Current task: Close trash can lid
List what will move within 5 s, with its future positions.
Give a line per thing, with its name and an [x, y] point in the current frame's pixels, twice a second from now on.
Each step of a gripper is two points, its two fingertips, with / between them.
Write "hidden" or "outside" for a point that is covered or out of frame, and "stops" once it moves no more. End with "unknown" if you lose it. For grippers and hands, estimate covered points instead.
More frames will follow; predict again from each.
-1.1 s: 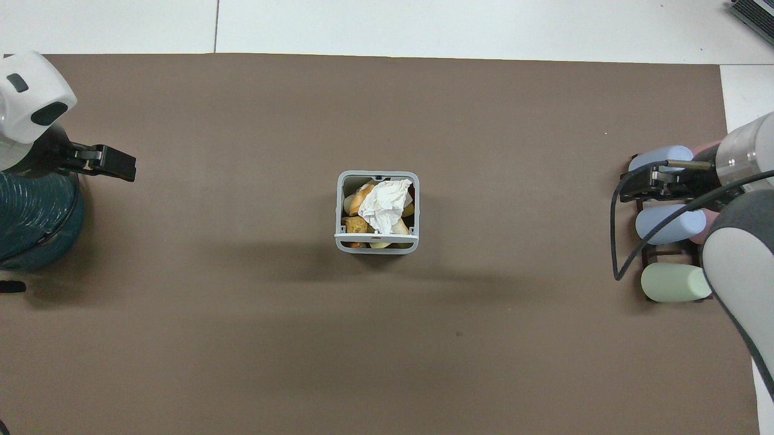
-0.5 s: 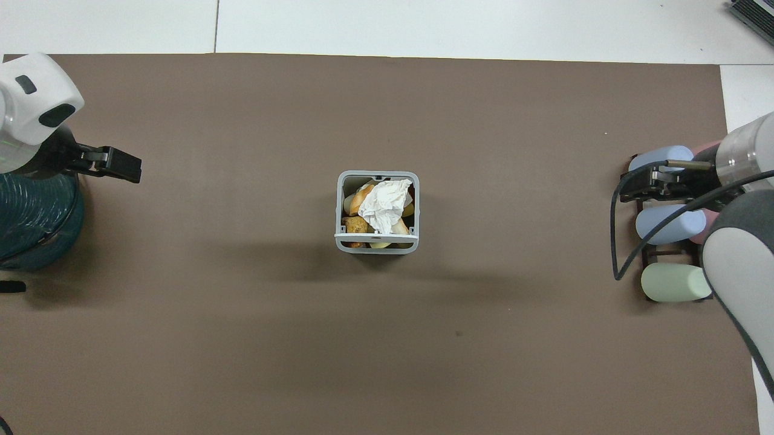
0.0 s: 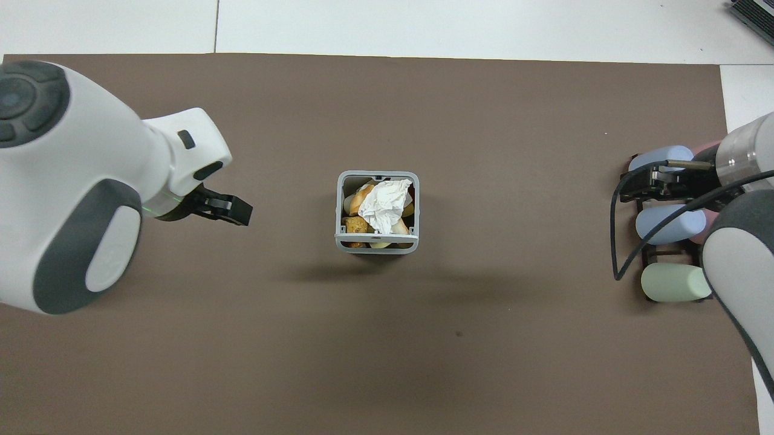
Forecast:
white trash can lid: [377, 239] [377, 239] [377, 239] [377, 235] [377, 218] [377, 212] stops
robot's left gripper: [234, 214]/[176, 201] [298, 256]/[277, 254] [343, 271]/[338, 272] [375, 243]/[371, 244] [380, 202]/[377, 203] [377, 186]/[373, 188] [375, 183]/[372, 184] [376, 182]/[372, 184] [360, 171]/[357, 172] [276, 149]/[271, 150] [180, 154]/[173, 154]

